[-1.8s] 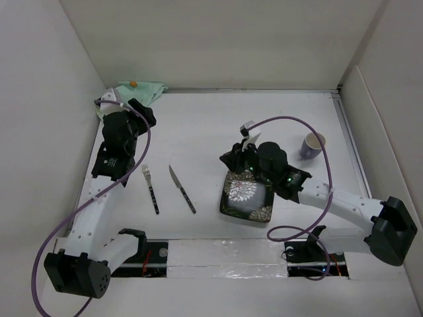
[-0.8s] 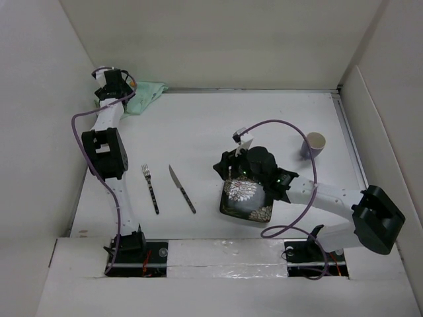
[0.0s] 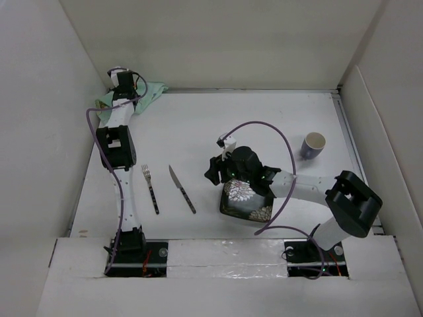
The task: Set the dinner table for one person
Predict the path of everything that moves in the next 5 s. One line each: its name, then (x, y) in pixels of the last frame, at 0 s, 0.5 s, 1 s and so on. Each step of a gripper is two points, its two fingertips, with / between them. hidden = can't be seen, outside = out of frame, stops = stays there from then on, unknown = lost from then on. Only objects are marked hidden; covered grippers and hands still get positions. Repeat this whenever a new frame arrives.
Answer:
green cartoon placemat: (130, 98) (144, 91) (160, 83) (188, 115) (193, 119) stops
robot's left gripper: (130, 98)/(132, 97) (131, 48)/(133, 47) (147, 30)/(148, 29) (203, 71)/(204, 71) (228, 98)/(244, 96) (158, 107)/(165, 102) (165, 142)/(174, 134) (166, 143)/(174, 136) (164, 142)/(171, 134) (161, 137)/(166, 132) (161, 138)/(168, 130)
robot's right gripper: (204, 174)/(213, 168) (204, 171)/(216, 163) (198, 142)/(217, 134) (209, 132)/(214, 131) (225, 132)/(232, 132) (199, 143)/(209, 141) (201, 143)/(210, 142) (207, 141)/(207, 141) (217, 126)/(221, 126) (201, 139)/(210, 136) (201, 142)/(210, 138)

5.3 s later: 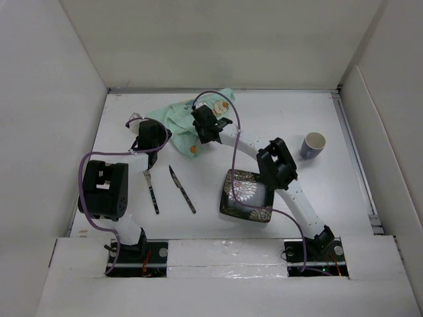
green cartoon placemat: (193, 119) (194, 119) (197, 118) (206, 117) (193, 102) (209, 122) (211, 122) (211, 122) (211, 122) (211, 117) (204, 110)
robot's left gripper: (161, 138)/(168, 130) (159, 142)/(169, 131) (163, 140)/(171, 131) (167, 116)/(168, 115) (151, 58)/(154, 56) (156, 129)/(170, 125) (149, 133)/(160, 127) (147, 142)/(155, 138) (151, 136)/(153, 135) (144, 99)/(145, 98) (128, 59)/(130, 58)
robot's right gripper: (204, 139)/(207, 138) (213, 138)/(213, 138) (238, 118)/(238, 118) (254, 114)/(254, 114) (263, 130)/(263, 130) (253, 147)/(253, 147) (262, 150)/(262, 150) (265, 149)/(265, 149) (265, 146)/(265, 146) (268, 136)/(268, 136) (286, 80)/(286, 80)

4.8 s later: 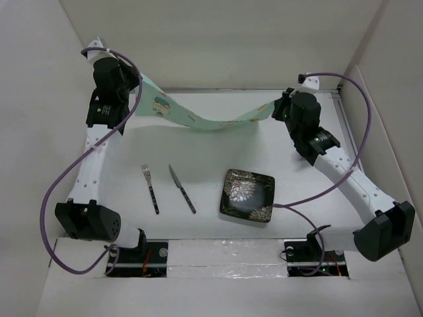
green cartoon placemat: (198, 115) (215, 100) (214, 81) (214, 117) (217, 134) (218, 137) stops
black floral square plate: (247, 195) (247, 195) (247, 195) (247, 195) (247, 195) (247, 195) (247, 195) (247, 195) (246, 195) (240, 192) (236, 162)
robot's left gripper: (131, 69)/(133, 68) (130, 46)/(132, 44) (132, 58)/(134, 56) (151, 143)/(152, 142) (151, 156)/(152, 155) (149, 162)/(151, 160) (148, 164)/(150, 162) (145, 146)/(151, 140) (146, 132)/(155, 130) (145, 134)/(157, 133) (140, 135)/(153, 134)
robot's right gripper: (277, 100)/(277, 100) (292, 56)/(292, 56) (294, 51)/(294, 51) (282, 135)/(282, 135) (283, 159)/(283, 159) (282, 163)/(282, 163) (283, 163)/(285, 163) (278, 158)/(289, 161) (264, 196)/(275, 200) (264, 196)/(264, 196) (256, 162)/(256, 162)

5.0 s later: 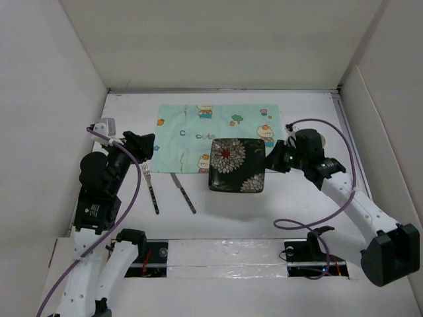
black floral square plate: (237, 165) (216, 128) (216, 135) stops
purple mug: (313, 146) (313, 146) (313, 146) hidden (313, 146) (313, 146) (312, 146) (300, 122) (279, 108) (269, 105) (269, 106)
robot's right gripper: (258, 165)/(258, 165) (235, 127)/(235, 127) (234, 132)/(234, 132) (233, 134)/(233, 134) (239, 121)/(246, 123) (312, 127)/(327, 136) (321, 147)/(326, 150) (320, 131)/(320, 131) (284, 101)/(284, 101) (280, 100)/(280, 100) (274, 99)/(285, 101)

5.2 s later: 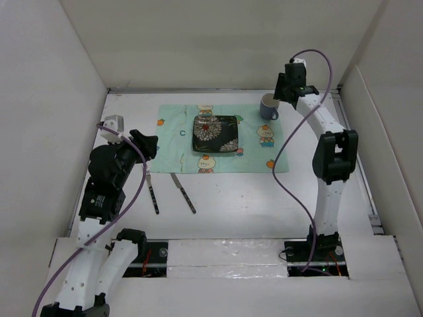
table knife: (182, 189) (182, 189) (182, 189) (183, 195) (207, 173) (243, 134) (256, 136) stops
robot's left gripper: (144, 138)/(156, 136) (143, 138)/(148, 137) (142, 138)/(149, 137) (142, 138)/(149, 137) (142, 138)/(149, 137) (142, 138)/(150, 137) (142, 138)/(150, 137) (143, 138)/(150, 137) (139, 141)/(151, 137) (140, 175)/(153, 166) (151, 197)/(161, 190)
robot's right gripper: (278, 95)/(287, 97) (208, 158)/(209, 157) (187, 201)/(196, 193) (188, 197)/(188, 197) (197, 196)/(197, 196) (254, 138)/(255, 138) (256, 141)/(257, 141) (255, 144)/(255, 144) (252, 140)/(261, 141) (249, 149)/(251, 149) (258, 145)/(262, 145)

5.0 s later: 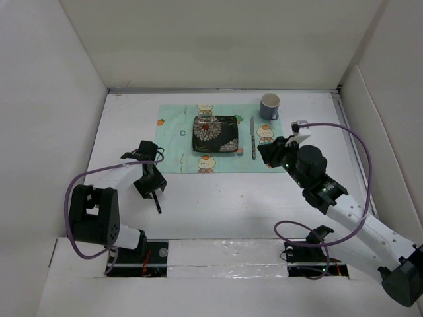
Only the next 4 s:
fork: (152, 189) (154, 187) (157, 157) (169, 124) (172, 130) (175, 134) stops
robot's left gripper: (151, 197)/(161, 190) (155, 193)/(158, 191) (153, 154)/(157, 152) (168, 130)/(171, 130) (172, 135)/(175, 134) (174, 137)/(178, 137) (171, 141)/(181, 140) (156, 109)/(179, 104) (114, 133)/(141, 126)
robot's right gripper: (258, 145)/(262, 145) (259, 146)/(263, 146) (256, 148)/(260, 147) (254, 149)/(259, 148) (252, 151)/(257, 150) (252, 151)/(257, 151) (253, 151)/(257, 151) (255, 151)/(255, 151) (293, 124)/(306, 122)

